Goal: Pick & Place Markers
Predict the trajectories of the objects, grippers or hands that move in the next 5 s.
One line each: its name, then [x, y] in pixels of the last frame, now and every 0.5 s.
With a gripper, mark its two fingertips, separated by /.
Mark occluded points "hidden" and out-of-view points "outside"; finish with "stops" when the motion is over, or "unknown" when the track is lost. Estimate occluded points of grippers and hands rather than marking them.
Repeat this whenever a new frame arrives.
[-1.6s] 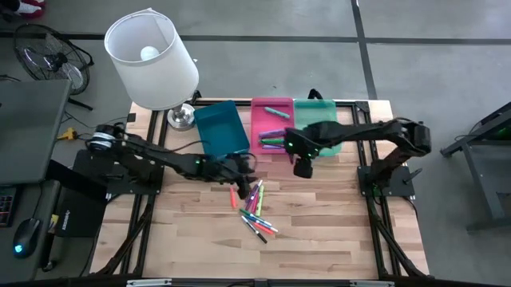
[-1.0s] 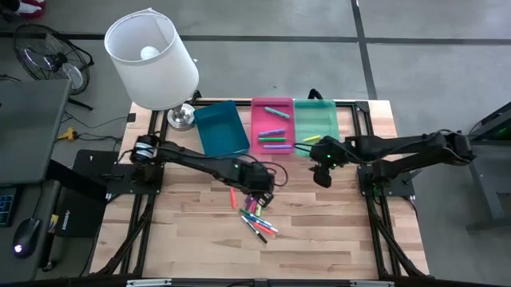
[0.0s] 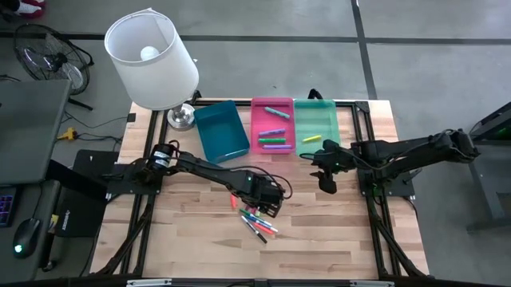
light green marker: [259, 200] [259, 201] [258, 202] [257, 203] hidden hidden [283, 179] [304, 180] [316, 181] [314, 181] [310, 179]
dark purple marker: [252, 200] hidden hidden hidden hidden hidden [237, 172] hidden hidden hidden hidden
pink marker: [255, 203] [247, 199] [240, 195] [233, 191] [233, 191] [233, 191] hidden [233, 191] [233, 191] hidden hidden
orange marker: [233, 198] [230, 198] [226, 198] stops
robot's left gripper: [257, 202]/[264, 206] [257, 204]/[264, 208] [256, 201]/[262, 206] [252, 204]/[257, 209] [253, 206]/[255, 208] [266, 193]/[267, 195] [270, 179]/[272, 182] [300, 180]/[301, 184] [307, 182]/[308, 186] [309, 183]/[310, 187] [302, 181]/[305, 192]
robot's right gripper: [310, 174]/[311, 165] [309, 174]/[310, 165] [309, 174]/[310, 165] [309, 174]/[310, 165] [309, 174]/[310, 165] [308, 175]/[309, 167] [297, 180]/[297, 170] [308, 187]/[306, 177] [310, 190]/[307, 180] [309, 187]/[308, 183] [308, 185]/[307, 181]

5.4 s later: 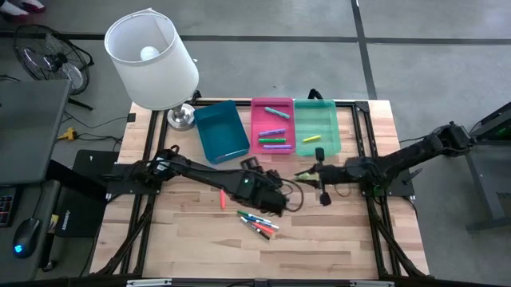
light green marker: [306, 177] hidden hidden hidden hidden [271, 136] stops
lavender marker: [272, 132] [272, 132] [272, 132] [272, 132] [272, 132] hidden [278, 122] stops
robot's left gripper: [263, 172]/[268, 182] [249, 174]/[254, 184] [249, 177]/[254, 187] [248, 187]/[253, 197] [239, 178]/[243, 188] [221, 176]/[228, 185] [221, 184]/[228, 192] [219, 188]/[226, 195] [222, 188]/[229, 196] [226, 189]/[233, 197] [227, 189]/[233, 198]
robot's right gripper: [295, 179]/[295, 176] [288, 149]/[288, 146] [275, 133]/[275, 131] [277, 130]/[276, 128] [273, 130]/[273, 128] [272, 131]/[271, 125] [279, 130]/[279, 124] [292, 163]/[290, 156] [292, 197]/[290, 189] [291, 210]/[290, 202] [266, 228]/[264, 220]

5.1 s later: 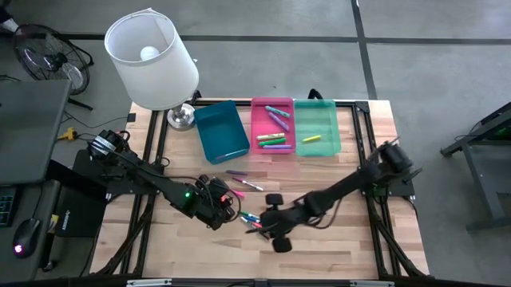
robot's left gripper: [227, 189]/[233, 198] [222, 181]/[227, 190] [207, 177]/[213, 186] [194, 178]/[200, 186] [196, 181]/[202, 189] stops
robot's right gripper: [262, 232]/[261, 224] [259, 216]/[259, 208] [258, 190]/[259, 183] [254, 190]/[255, 183] [251, 188]/[252, 181] [250, 188]/[252, 182] [247, 188]/[249, 182] [249, 188]/[251, 183] [252, 187]/[253, 185] stops

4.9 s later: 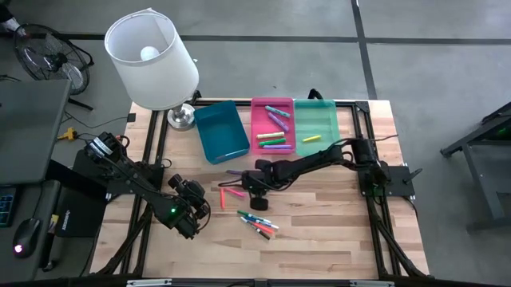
magenta and white marker: hidden hidden [240, 174] [247, 168] [254, 166] [259, 168] [265, 165] [292, 156] [300, 169] hidden hidden
robot's left gripper: [198, 184]/[205, 192] [201, 184]/[207, 192] [211, 176]/[218, 183] [222, 171]/[229, 179] [248, 174]/[252, 182] [264, 168]/[266, 176] [265, 168]/[267, 177] [266, 165]/[268, 174] [268, 164]/[269, 173] [278, 166]/[279, 175] [280, 166]/[281, 175]
robot's right gripper: [255, 188]/[255, 187] [254, 185]/[254, 184] [250, 176]/[250, 175] [251, 168]/[251, 167] [260, 171]/[260, 170] [265, 170]/[265, 169] [271, 167]/[271, 166] [291, 149]/[291, 148] [292, 170]/[292, 169] [282, 173]/[282, 172] [279, 175]/[279, 174]

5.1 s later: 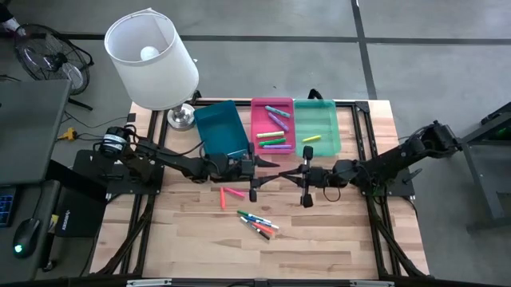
magenta and white marker: hidden hidden [228, 161] [233, 155] [235, 153] [235, 153] [235, 151] [235, 151] [233, 150] stops
robot's left gripper: [280, 166]/[281, 175] [273, 170]/[274, 178] [266, 177]/[267, 185] [236, 175]/[239, 182] [231, 166]/[233, 172] [227, 164]/[229, 171] [226, 166]/[228, 173] [228, 170]/[229, 176] [230, 162]/[231, 169] [230, 158]/[230, 165] [227, 155]/[228, 162]

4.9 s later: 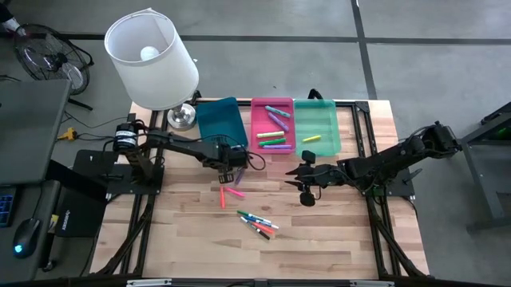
robot's left gripper: [227, 153]/[228, 160] [228, 159]/[229, 166] [229, 160]/[230, 167] [230, 162]/[230, 169] [229, 168]/[230, 175] [230, 172]/[230, 175] [230, 176]/[230, 177] [230, 177]/[230, 177] [235, 172]/[235, 172] [227, 161]/[227, 162] [223, 143]/[224, 143]

